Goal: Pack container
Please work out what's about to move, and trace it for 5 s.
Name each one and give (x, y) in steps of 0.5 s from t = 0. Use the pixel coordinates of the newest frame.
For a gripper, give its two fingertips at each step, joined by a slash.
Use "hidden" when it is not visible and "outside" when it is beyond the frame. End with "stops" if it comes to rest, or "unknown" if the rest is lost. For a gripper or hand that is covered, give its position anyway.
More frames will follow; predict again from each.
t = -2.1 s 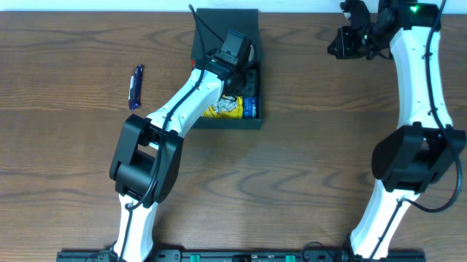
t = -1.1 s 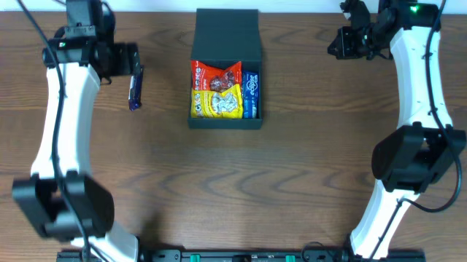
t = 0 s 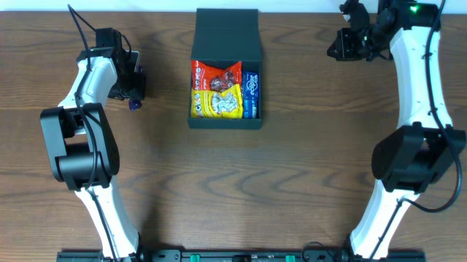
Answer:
dark blue candy bar: (136, 87) (136, 87) (137, 93) (196, 78) (235, 81) (249, 90) (250, 91) (250, 91) (251, 91) (252, 97) (255, 106)
dark green box with hinged lid: (226, 69) (226, 69) (226, 69) (226, 69) (226, 69) (226, 69) (226, 69) (226, 69) (227, 69) (228, 74) (229, 83)
left gripper: (142, 92)/(128, 92) (141, 93)/(130, 93) (142, 98)/(133, 98) (201, 84)/(192, 83) (241, 85)/(232, 84) (252, 83)/(241, 82) (199, 58)/(191, 60) (169, 47)/(165, 51) (184, 52)/(181, 55) (191, 60)/(188, 64) (191, 72)/(188, 76)
right gripper: (327, 51)/(328, 55) (327, 51)/(328, 55) (327, 53)/(328, 57) (339, 54)/(341, 57) (344, 54)/(346, 57) (344, 54)/(345, 57) (321, 50)/(323, 54) (289, 46)/(291, 50) (272, 56)/(274, 60) (267, 66)/(268, 70) (263, 71)/(265, 75)

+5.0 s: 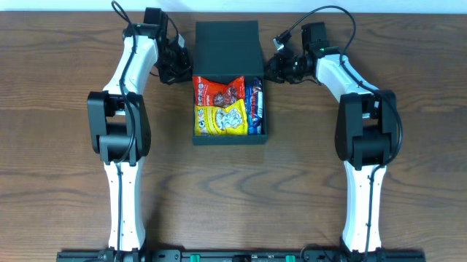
dark blue candy bar: (255, 106) (248, 103) (249, 100) (251, 96) (254, 93) (254, 92) (256, 96) (256, 99) (255, 100) hidden hidden
dark green box with hinged lid: (229, 83) (222, 83) (223, 77) (224, 73) (225, 69) (225, 68) (227, 66) (229, 67) (229, 68) (230, 88) (231, 105)
left gripper: (191, 72)/(188, 76) (180, 58)/(177, 62) (181, 45)/(179, 49) (183, 44)/(180, 47) (184, 46)/(182, 49) (185, 44)/(183, 48) (188, 42)/(187, 46) (191, 40)/(190, 44) (188, 33)/(187, 37) (190, 42)/(189, 45) (190, 51)/(189, 54)
right gripper: (263, 71)/(265, 75) (254, 66)/(255, 70) (256, 58)/(256, 63) (257, 54)/(258, 58) (258, 49)/(259, 54) (258, 46)/(260, 52) (261, 44)/(262, 54) (265, 41)/(266, 54) (269, 34)/(268, 46) (263, 38)/(264, 45) (265, 44)/(266, 48)

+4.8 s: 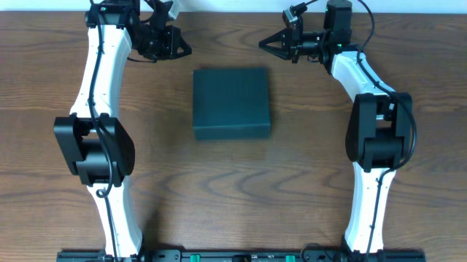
left gripper: (192, 50)/(190, 53) (196, 58)/(195, 62) (230, 93)/(226, 95) (232, 117)/(228, 120) (232, 119)/(228, 122) (232, 119)/(228, 122) (196, 94)/(192, 99) (174, 134)/(160, 161) (160, 155)/(149, 192) (149, 150)/(148, 188) (140, 153)/(148, 187)
right gripper: (259, 43)/(260, 47) (279, 45)/(280, 49) (313, 51)/(315, 57) (314, 84)/(317, 98) (270, 131)/(272, 150) (257, 139)/(258, 158) (273, 138)/(276, 165) (286, 159)/(295, 187) (287, 170)/(297, 198) (280, 171)/(290, 199) (279, 171)/(289, 199)

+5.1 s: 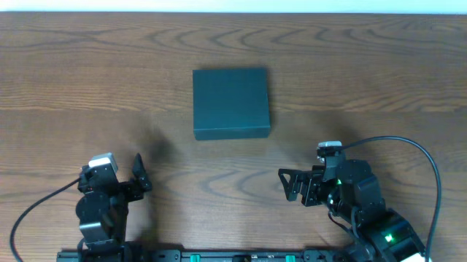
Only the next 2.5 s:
right gripper: (279, 171)/(289, 199) (279, 171)/(289, 199) (279, 171)/(289, 199) (294, 177)/(301, 209) (301, 182)/(304, 213) (301, 182)/(304, 213)

